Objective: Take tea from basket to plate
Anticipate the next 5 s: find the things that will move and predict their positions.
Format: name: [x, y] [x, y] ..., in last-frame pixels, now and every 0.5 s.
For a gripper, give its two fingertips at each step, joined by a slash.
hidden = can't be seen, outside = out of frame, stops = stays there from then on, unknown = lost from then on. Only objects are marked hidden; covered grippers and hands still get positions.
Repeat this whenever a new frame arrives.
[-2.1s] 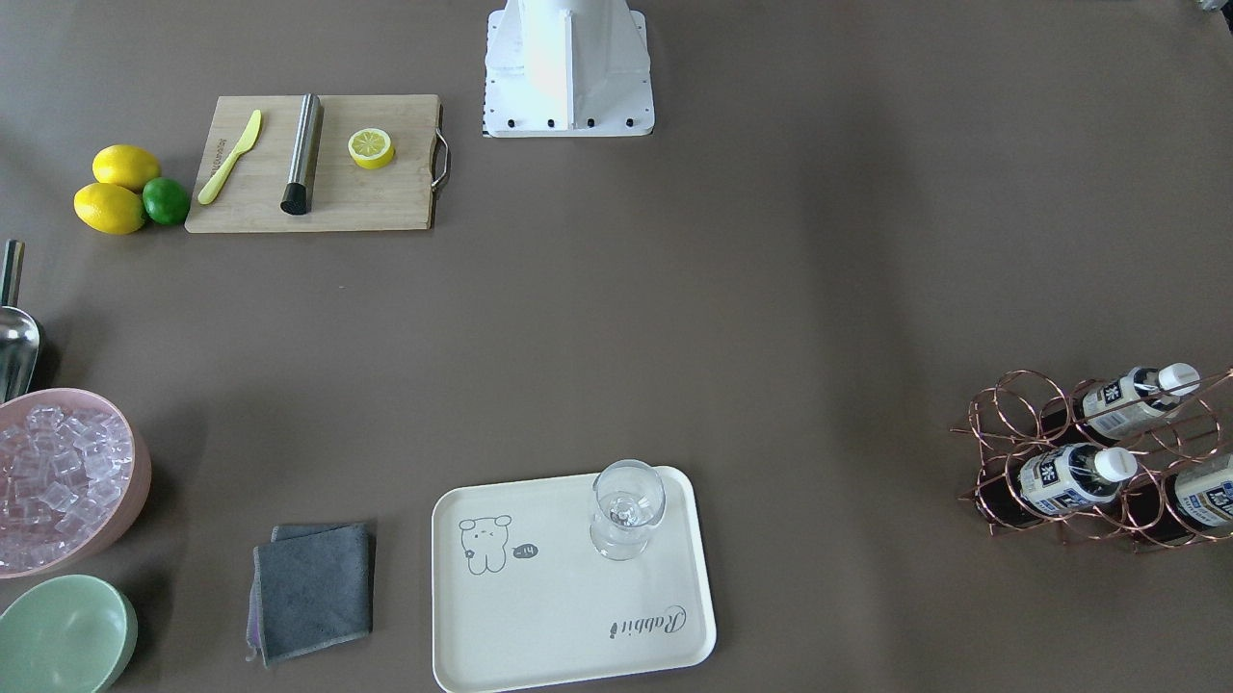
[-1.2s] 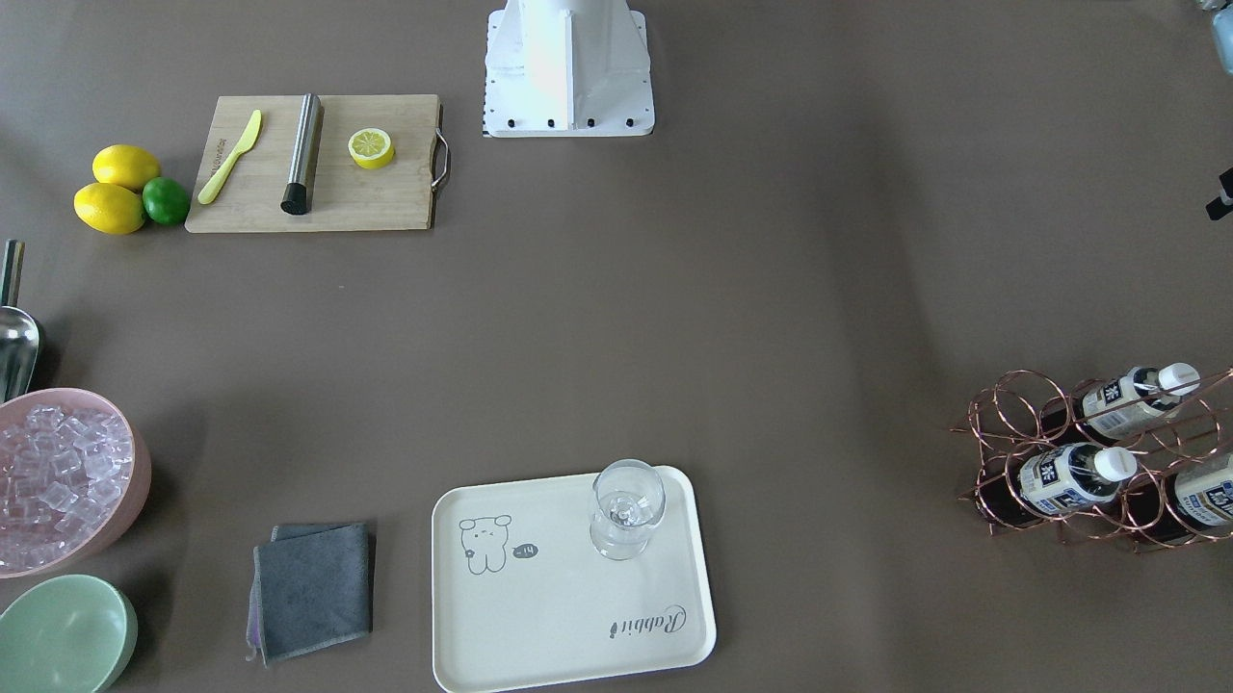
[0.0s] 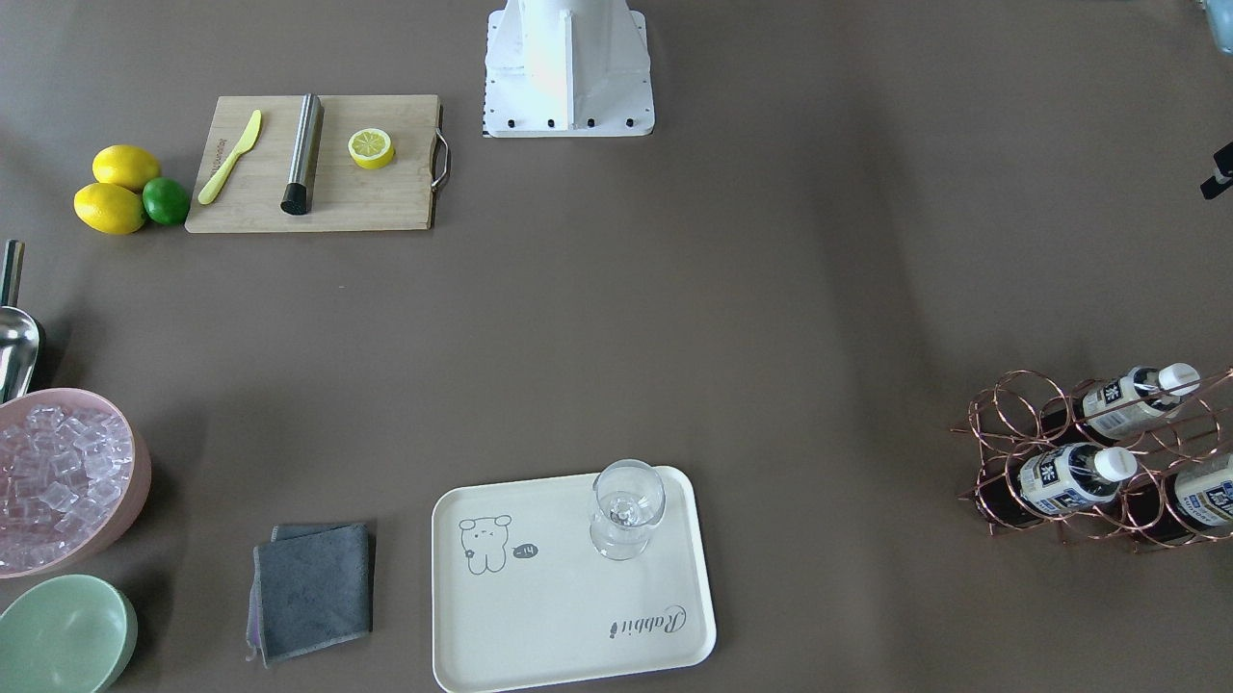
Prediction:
robot's left gripper: outside/[1212, 195] outside outside outside outside outside outside outside outside outside outside

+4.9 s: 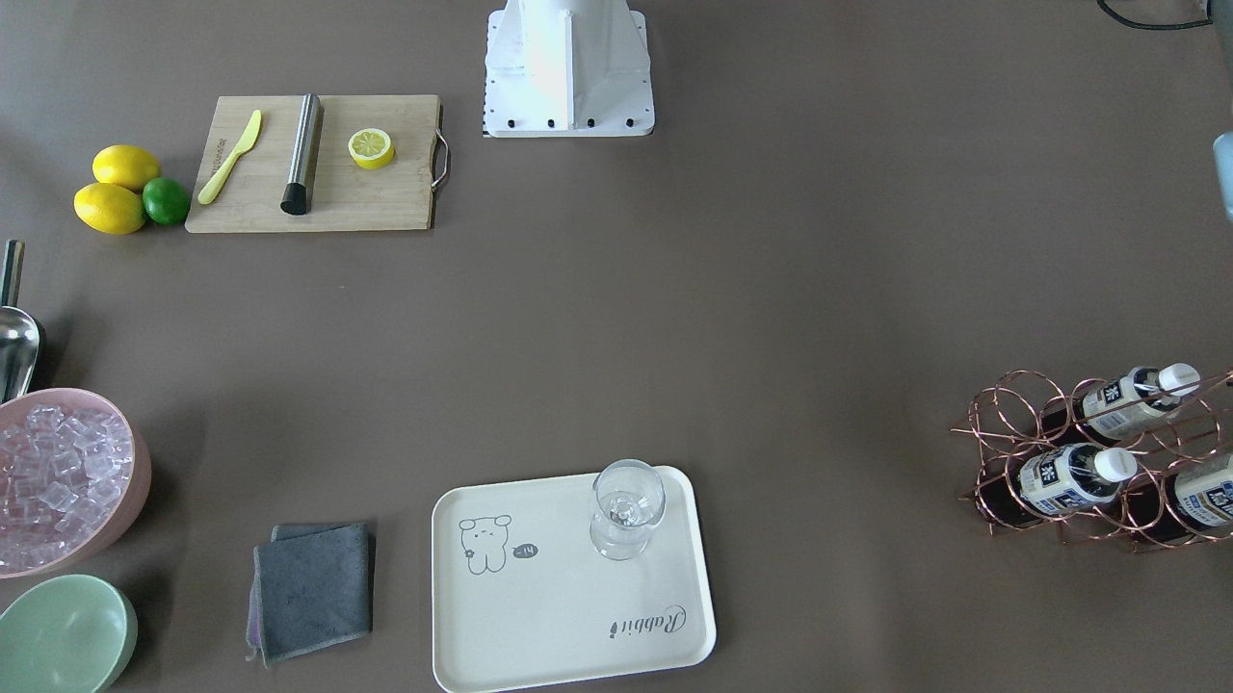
copper wire basket: [1106, 458] [1126, 442] [967, 375] [795, 306] [624, 238] [607, 220] [590, 202] [574, 186] [578, 198] [582, 210] [581, 208]
tea bottle with white cap: [1054, 483] [1083, 481] [916, 414] [733, 342] [553, 271] [536, 251] [518, 232] [503, 214] [507, 223] stops
tea bottle with white cap: [1117, 404] [1138, 394] [978, 330] [805, 265] [634, 200] [616, 184] [598, 167] [582, 153] [587, 165] [592, 177] [592, 174]
tea bottle with white cap: [1198, 497] [1224, 476] [1065, 408] [891, 339] [718, 271] [695, 254] [671, 236] [650, 220] [653, 233] stops
robot's left gripper: outside outside [1144, 293]/[1156, 312] [898, 232]/[904, 251] [661, 133]/[664, 150] [553, 69]/[554, 86] [560, 70]/[560, 86] [569, 96]/[567, 112] [584, 110]/[582, 126] [588, 118]/[587, 134] [585, 108]/[584, 124]

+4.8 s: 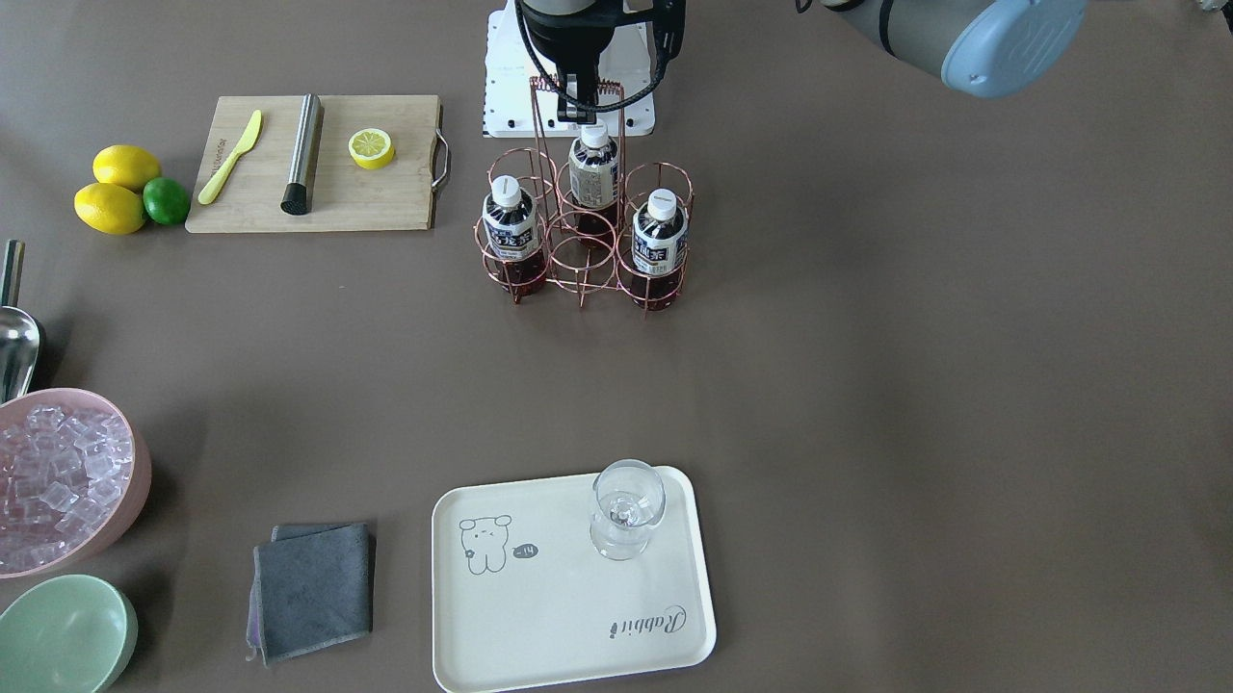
robot's left gripper: [587, 114]/[585, 130] [585, 104]/[583, 120] [585, 103]/[583, 119] [579, 98]/[578, 113] [575, 92]/[573, 108] stops
robot's right gripper: outside [63, 270]/outside [299, 248]/[246, 322] [411, 162]/[374, 238] [456, 153]/[423, 220] [488, 134]/[457, 198] [505, 131]/[475, 193] [515, 138]/[483, 198] [519, 147]/[491, 197] [521, 155]/[496, 197] [520, 161]/[502, 193]

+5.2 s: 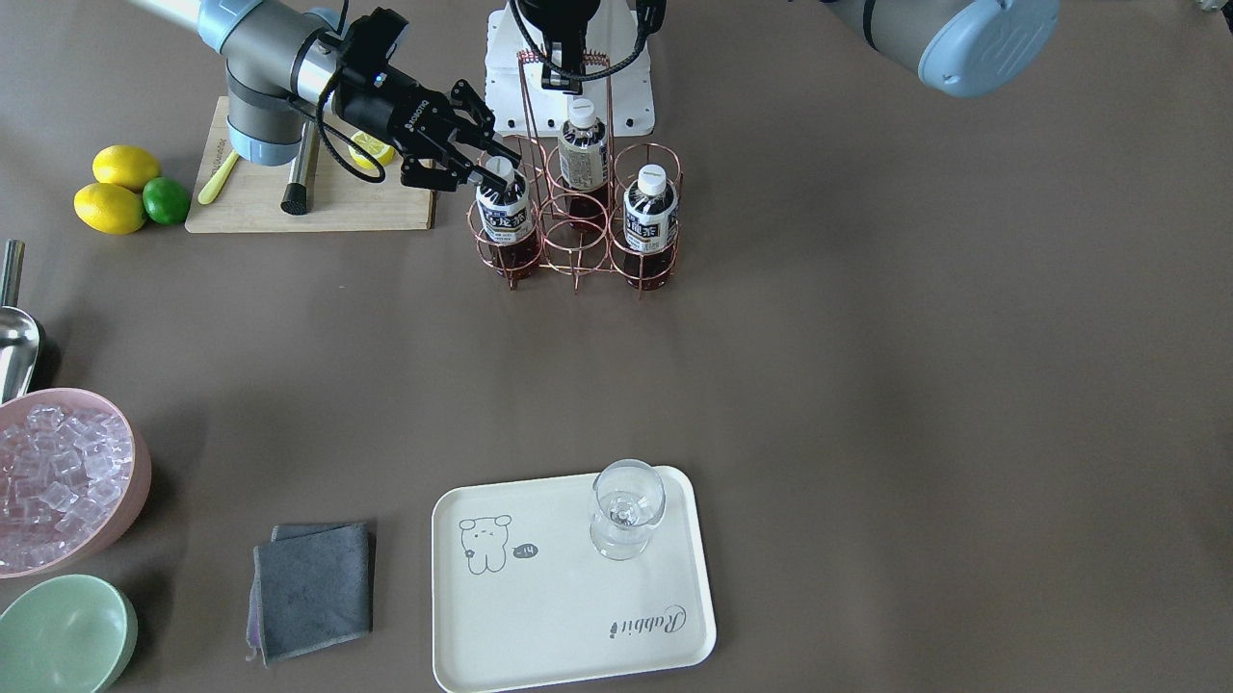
copper wire basket: [576, 198] [576, 198] [576, 198] [576, 198] [574, 196] [604, 206] [672, 230] [837, 292] [1061, 378] [1111, 410] [1162, 443]
tea bottle with white cap: [505, 218] [499, 192] [494, 167] [441, 175] [387, 253] [370, 352] [389, 457] [406, 517] [420, 548] [444, 538] [467, 529]
tea bottle with white cap: [584, 158] [584, 158] [584, 158] [584, 158] [585, 156] [619, 168] [690, 198] [856, 262] [1078, 345] [1129, 373] [1179, 401]
tea bottle with white cap: [649, 225] [649, 225] [649, 225] [649, 225] [645, 226] [676, 246] [747, 287] [918, 359] [1146, 449] hidden hidden
robot's left gripper: [573, 85]/[571, 101] [572, 83]/[570, 99] [572, 83]/[570, 98] [572, 83]/[570, 98] [579, 83]/[577, 98] [615, 80]/[612, 96] [706, 108]/[702, 125] [995, 191]/[993, 211] outside outside outside
robot's right gripper: [519, 166]/[506, 187] [517, 148]/[504, 169] [516, 104]/[501, 126] [460, 102]/[442, 127] [396, 194]/[373, 218] [391, 301]/[366, 325] [411, 421]/[381, 448] [429, 493]/[396, 521] [410, 528]/[377, 555] [430, 518]/[399, 542] [458, 509]/[428, 530]

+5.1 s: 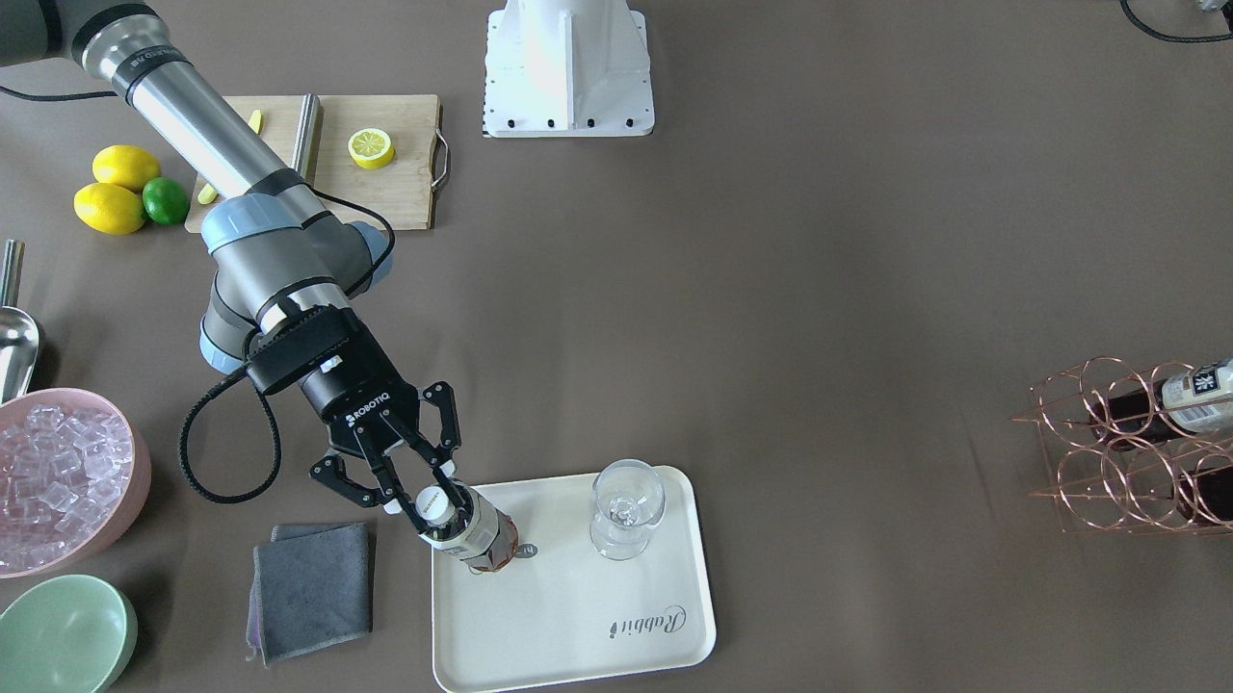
copper wire basket: [1168, 447] [1182, 464] [1197, 481] stops
tea bottle with white cap: [1185, 404] [1200, 422] [1216, 440] stops
robot's right gripper: [460, 509]/[430, 530] [465, 510]/[436, 531] [493, 484]/[428, 530] [507, 454]/[426, 515] [501, 391]/[425, 456] [478, 334]/[407, 397] [407, 289]/[334, 347] [193, 299]/[115, 339] outside outside outside

